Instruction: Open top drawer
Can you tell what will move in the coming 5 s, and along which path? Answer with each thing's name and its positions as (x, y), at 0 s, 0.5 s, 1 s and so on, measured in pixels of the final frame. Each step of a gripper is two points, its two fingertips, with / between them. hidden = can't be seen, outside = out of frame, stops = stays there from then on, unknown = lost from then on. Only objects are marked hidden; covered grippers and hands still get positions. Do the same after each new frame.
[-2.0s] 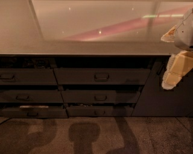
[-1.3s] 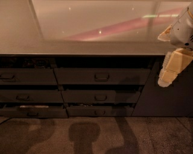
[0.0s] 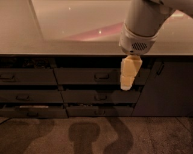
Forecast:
robot gripper: (125, 88)/(120, 45) (132, 105)/(127, 48) (136, 116)/(131, 53) (138, 117)/(135, 61) (140, 117)/(138, 67) (141, 118)/(142, 73) (141, 124)/(143, 80) (141, 129)/(142, 84) (142, 126)/(143, 82) (146, 121)/(151, 79) (157, 114)/(169, 77)

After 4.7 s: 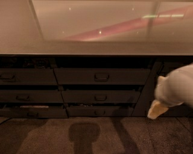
robot gripper: (150, 117)/(159, 77) (160, 112)/(174, 78) (157, 109)/(173, 76) (149, 107)/(163, 74) (140, 106)/(154, 71) (133, 110)/(143, 74) (125, 113)/(132, 77) (121, 117)/(125, 80) (121, 121)/(125, 83) (122, 122)/(126, 84) (122, 119)/(127, 81)

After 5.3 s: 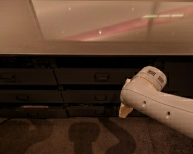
robot gripper: (122, 116)/(127, 79) (121, 103)/(125, 70) (123, 98)/(126, 66) (125, 93)/(129, 62) (125, 94)/(129, 64) (124, 97)/(127, 67) (125, 97)/(127, 67) (126, 97)/(125, 66) (126, 97)/(125, 66) (127, 92)/(128, 64) (126, 90)/(128, 62)

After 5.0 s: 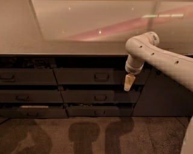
robot gripper: (126, 90)/(128, 62) (127, 92)/(128, 64) (127, 94)/(129, 66) (127, 94)/(129, 65) (128, 97)/(128, 70) (128, 100)/(129, 75) (128, 99)/(130, 74) (128, 96)/(133, 70) (128, 94)/(134, 68) (129, 95)/(131, 67) (131, 96)/(128, 67)

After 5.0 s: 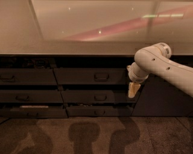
robot gripper: (131, 96)/(128, 67) (131, 96)/(128, 67) (131, 96)/(128, 68) (131, 95)/(129, 68) (131, 94)/(129, 67) (131, 91)/(133, 65) (131, 91)/(134, 66) (130, 89)/(133, 66) (130, 84)/(133, 67) (130, 79)/(133, 67) (130, 78)/(133, 68)

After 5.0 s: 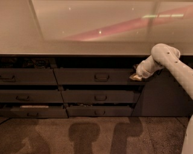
dark gray drawer: (102, 73) (102, 74) (102, 75) (102, 76) (102, 76) (102, 77) (102, 77) (102, 78) (102, 78) stops
robot gripper: (130, 78)/(133, 68) (130, 78)/(133, 68) (131, 78)/(132, 69) (131, 78)/(132, 70) (131, 79)/(132, 71) (131, 79)/(132, 71) (132, 80)/(132, 72) (132, 80)/(132, 72) (132, 81)/(133, 73) (133, 82)/(133, 74) (133, 82)/(133, 74)

